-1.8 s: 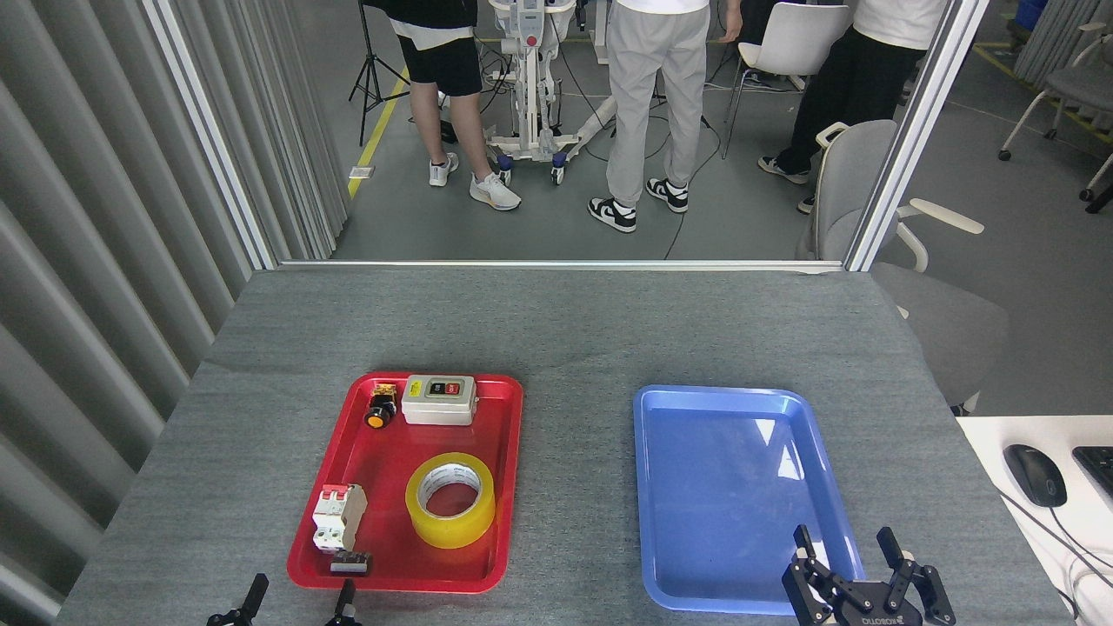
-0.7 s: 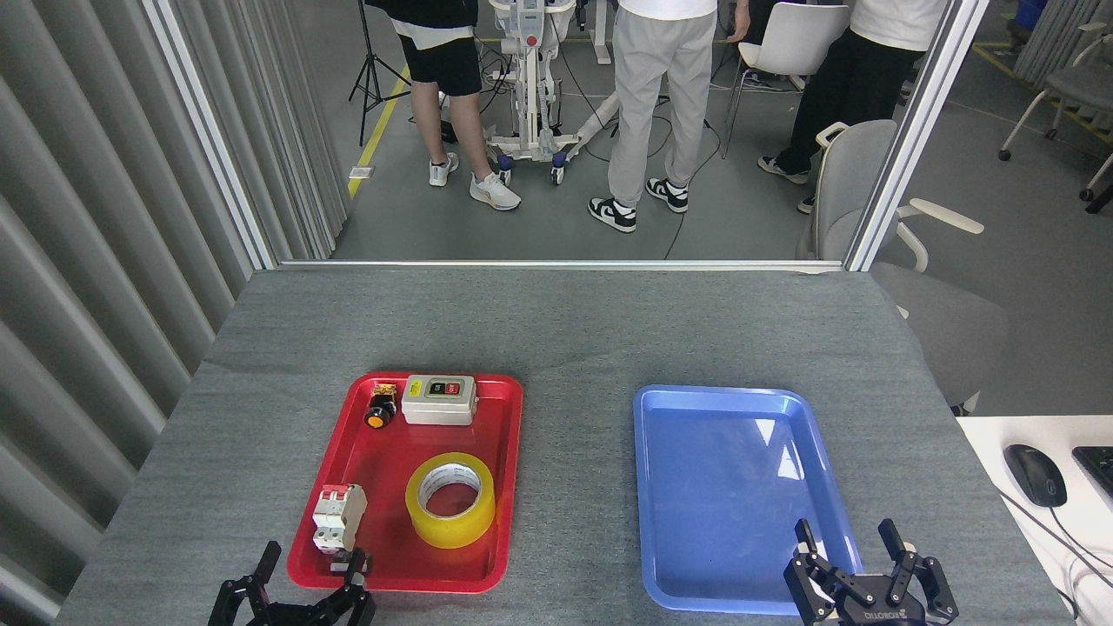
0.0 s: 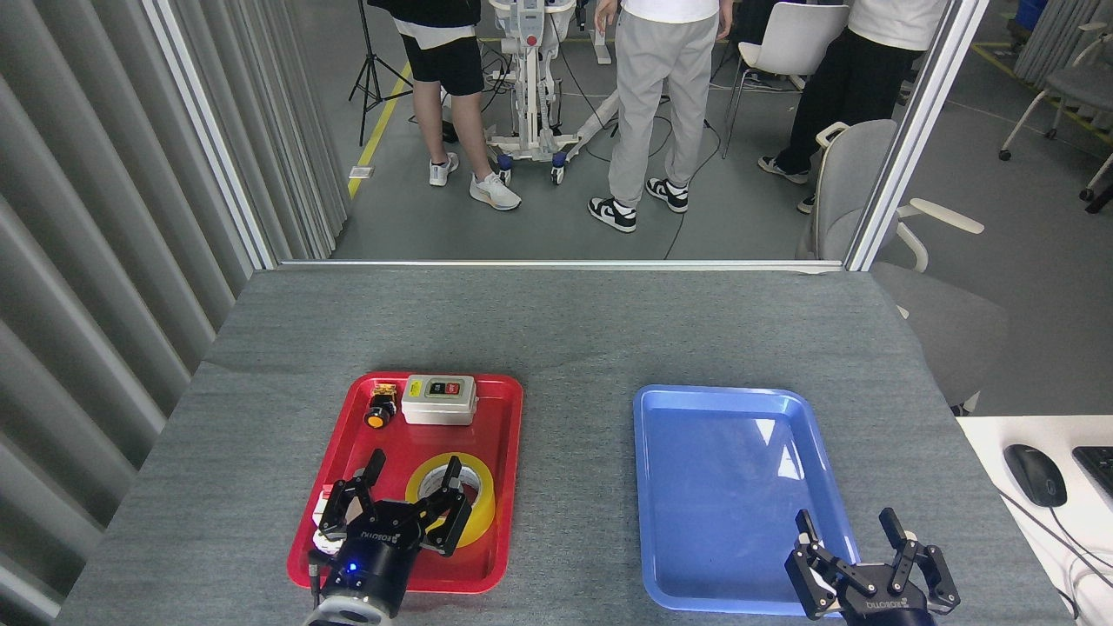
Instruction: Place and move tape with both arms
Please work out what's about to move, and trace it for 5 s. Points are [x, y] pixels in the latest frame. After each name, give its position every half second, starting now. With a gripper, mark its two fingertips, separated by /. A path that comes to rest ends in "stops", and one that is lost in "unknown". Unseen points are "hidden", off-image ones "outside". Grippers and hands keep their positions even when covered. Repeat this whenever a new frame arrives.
yellow tape roll: [450, 499] [450, 499] [450, 499] [450, 499] [450, 499] [461, 501] [448, 494] [452, 415] [540, 557] [598, 549] [602, 525]
robot's left gripper: [382, 449]/[451, 455] [392, 469]/[457, 477] [401, 468]/[463, 473] [386, 477]/[448, 483] [389, 477]/[444, 485] [430, 482]/[441, 485] [419, 483]/[419, 483] [430, 410]/[430, 410] [528, 543]/[528, 543] [592, 540]/[592, 540] [591, 516]/[591, 516]
robot's right gripper: [881, 510]/[803, 513] [861, 508]/[784, 514] [858, 507]/[782, 513] [887, 511]/[808, 509] [896, 512]/[815, 506] [891, 505]/[810, 499] [878, 505]/[798, 500] [874, 492]/[794, 488] [848, 469]/[775, 470] [788, 517]/[764, 532] [755, 560]/[747, 591]

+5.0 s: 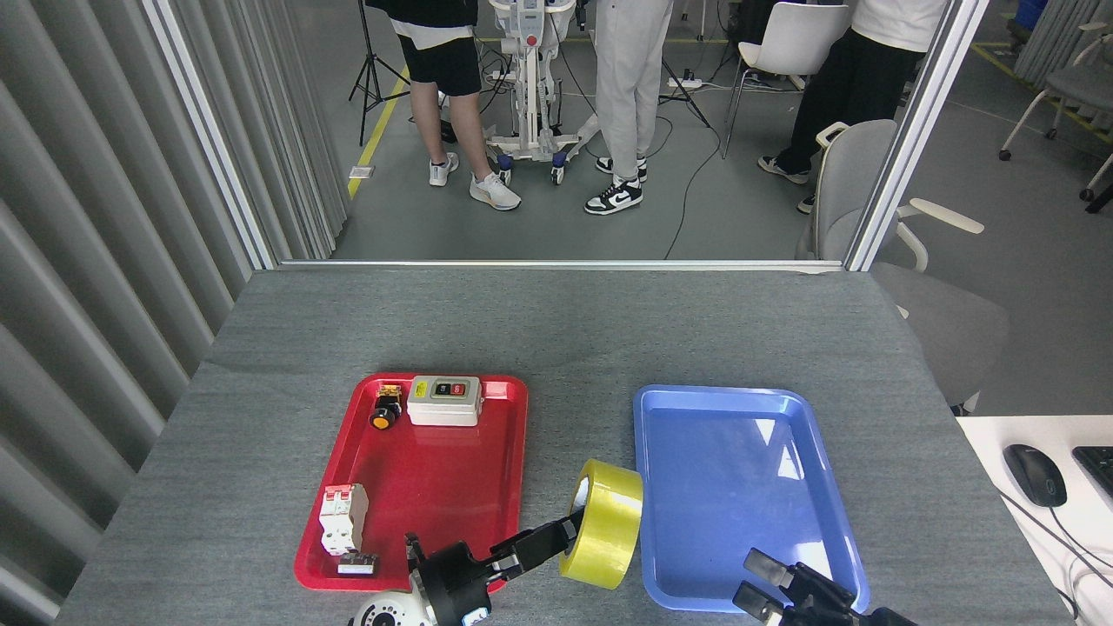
yellow tape roll: [602, 523] [600, 520] [590, 517] [584, 513] [588, 516] [591, 517] [641, 478] [744, 428] [763, 447] [754, 472] [752, 484]
robot's left gripper: [591, 516]/[591, 516] [588, 512]/[588, 512] [578, 510]/[578, 510] [574, 507]/[574, 507] [570, 509]/[574, 508] [518, 499]/[538, 487] [445, 467]/[478, 456] [331, 406]/[401, 410] [348, 430]/[419, 437] [355, 449]/[423, 456] [351, 443]/[420, 449]
robot's right gripper: [747, 556]/[739, 588] [645, 524]/[634, 572] [594, 525]/[581, 559] [585, 526]/[578, 546] [583, 530]/[577, 544] [582, 529]/[576, 543] [613, 495]/[609, 504] [742, 413]/[732, 414] [739, 453]/[727, 454] [722, 475]/[710, 476] [727, 485]/[712, 486]

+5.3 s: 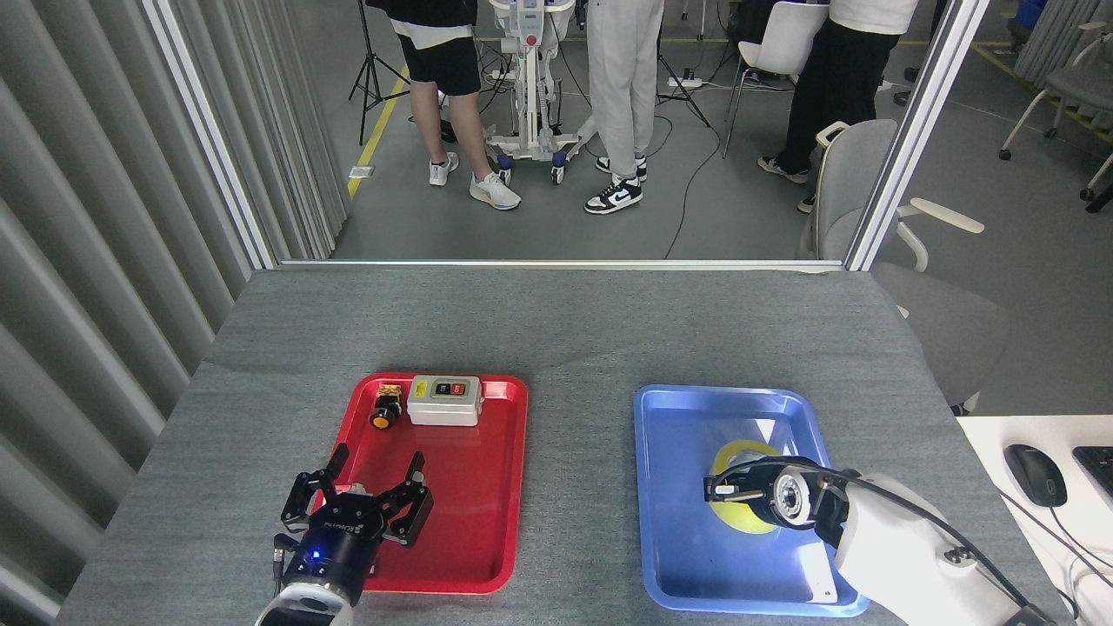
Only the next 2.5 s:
robot's left gripper: [347, 442]/[417, 449] [336, 417]/[407, 426] [335, 413]/[406, 422] [336, 419]/[406, 427] [333, 419]/[404, 427] [325, 422]/[396, 431]
robot's right gripper: [751, 485]/[697, 487] [746, 448]/[689, 451] [816, 364]/[751, 373] [864, 417]/[791, 422] [880, 458]/[804, 459] [884, 467]/[806, 469]

